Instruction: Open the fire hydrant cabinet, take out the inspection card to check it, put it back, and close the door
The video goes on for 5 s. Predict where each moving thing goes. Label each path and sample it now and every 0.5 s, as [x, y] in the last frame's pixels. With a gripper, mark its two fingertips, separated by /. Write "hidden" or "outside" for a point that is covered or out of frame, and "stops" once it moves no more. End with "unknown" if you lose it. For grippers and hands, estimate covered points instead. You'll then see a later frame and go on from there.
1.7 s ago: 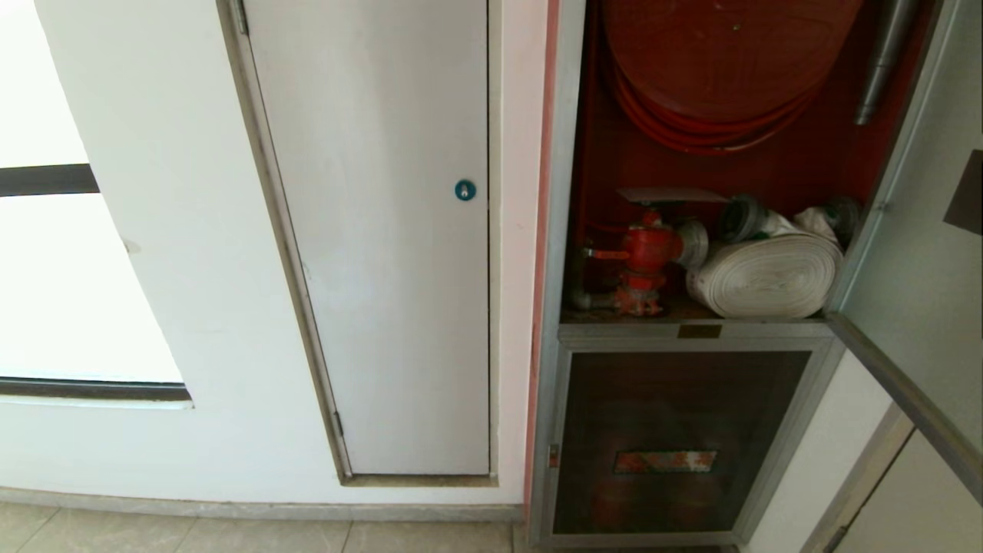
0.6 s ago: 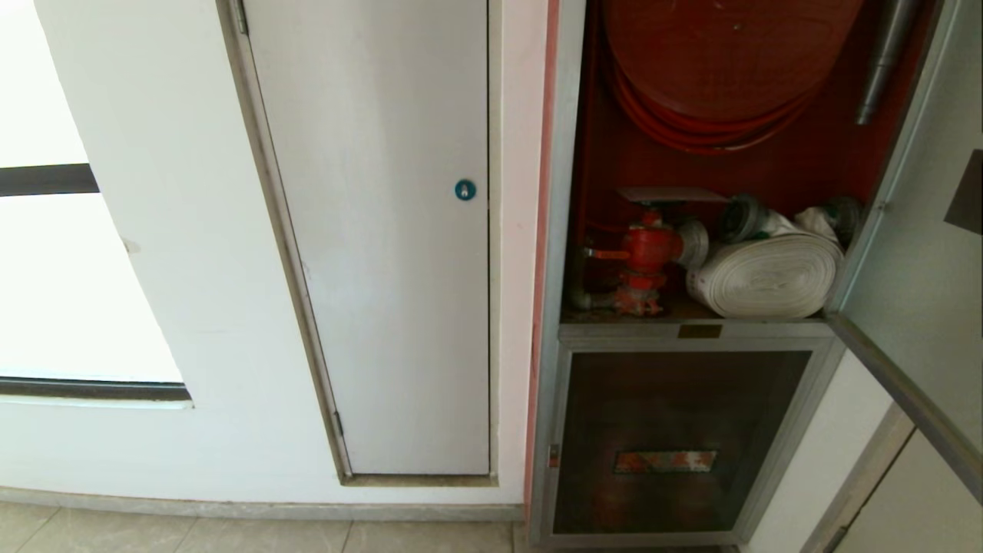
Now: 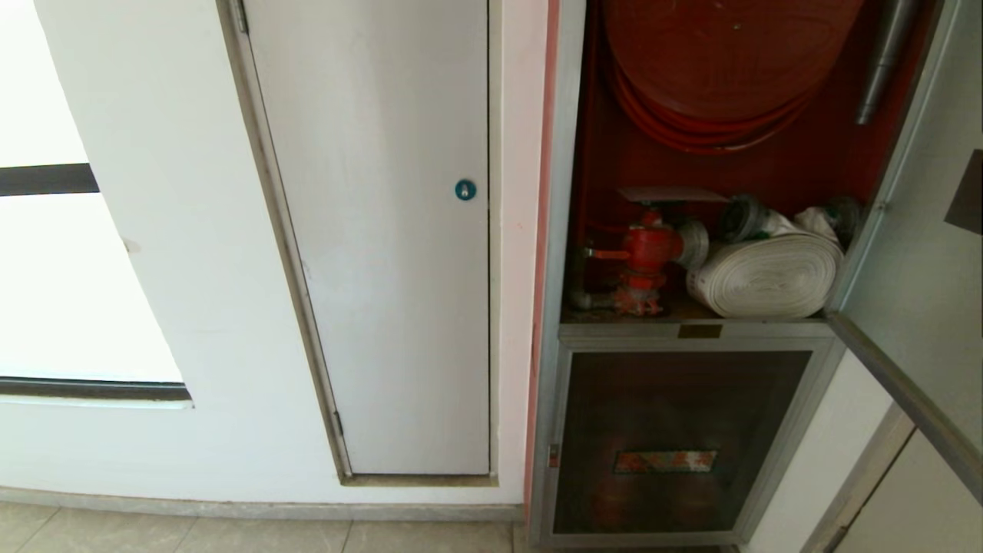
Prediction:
metal-framed frosted glass cabinet door: [928, 253] [927, 264] [927, 275] [925, 286] [923, 296] [910, 282] [880, 257] [839, 229] [796, 196] [762, 169] [760, 168]
black robot gripper with white tips: outside outside outside outside outside outside [923, 178]/[920, 186] [871, 181]/[868, 189] [784, 186]/[781, 194] [728, 190]/[725, 198] [797, 188]/[794, 197]

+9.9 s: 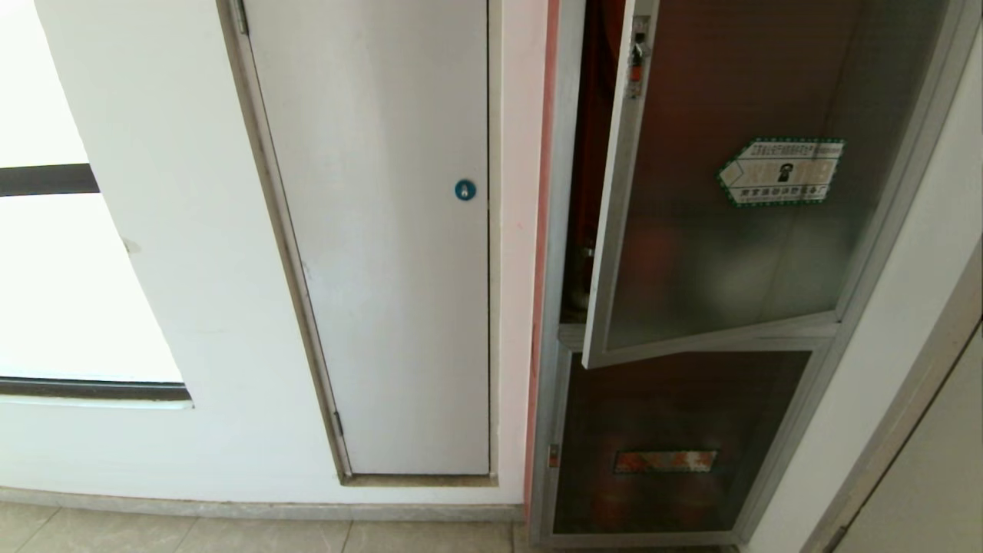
metal-framed frosted glass cabinet door: [756, 166] [762, 168] [768, 171] [782, 183] [809, 217] [837, 251] [879, 317] [888, 331] stops

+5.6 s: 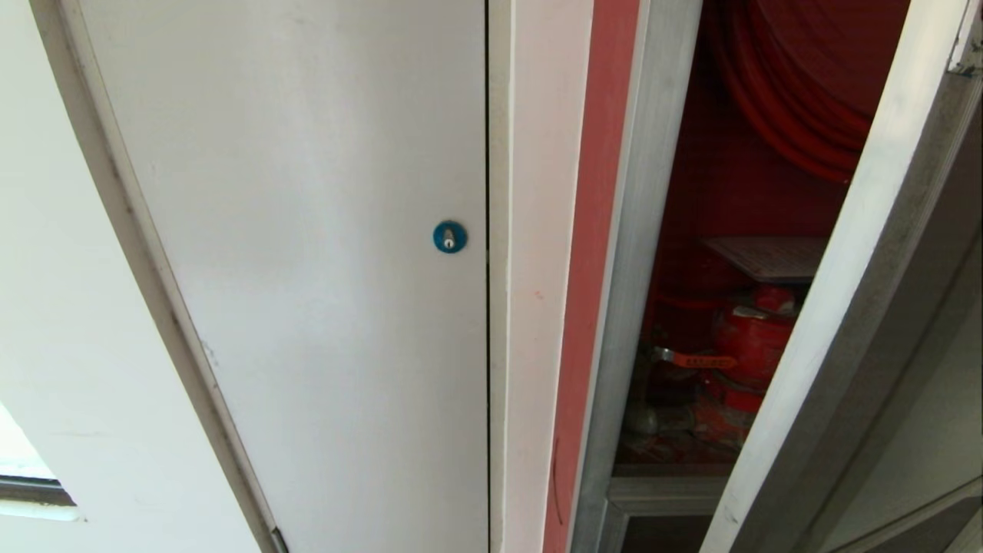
metal-framed frosted glass cabinet door: [888, 330] [888, 330] [888, 330] [888, 330] [884, 327] [864, 306] [833, 273] [820, 254] stops
black robot gripper with white tips: outside outside outside outside [926, 318]/[923, 332] [826, 267]/[823, 282] [744, 237]/[741, 250] [689, 220]/[687, 232] [677, 212]/[675, 223] [695, 206]/[694, 218] [745, 196]/[743, 210]

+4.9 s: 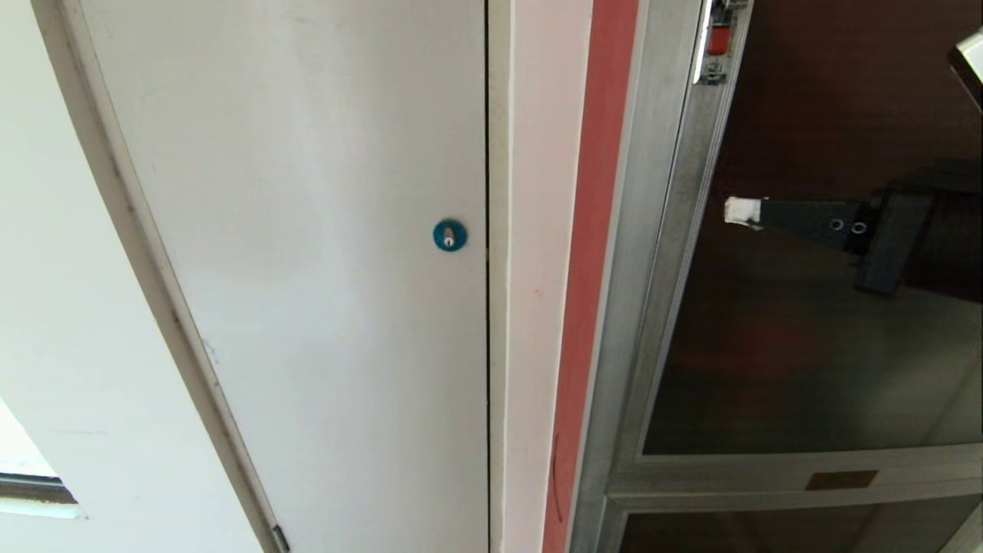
black robot gripper with white tips: [728, 203]/[727, 217] [793, 178]/[790, 194] [752, 137]/[749, 152] [715, 116]/[713, 129] [697, 116]/[696, 128] [691, 115]/[690, 128] outside outside outside outside outside

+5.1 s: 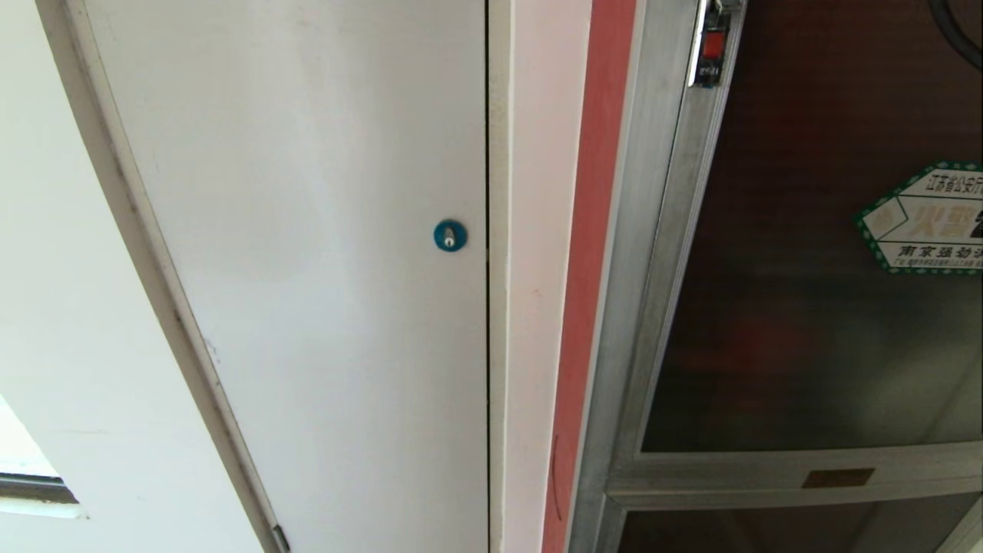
black robot gripper with white tips: outside outside outside outside [723, 0]/[722, 6] [715, 7]/[712, 19] [713, 7]/[710, 19] [712, 7]/[709, 19] [706, 21]/[704, 33] [713, 24]/[710, 36] [736, 3]/[733, 14]

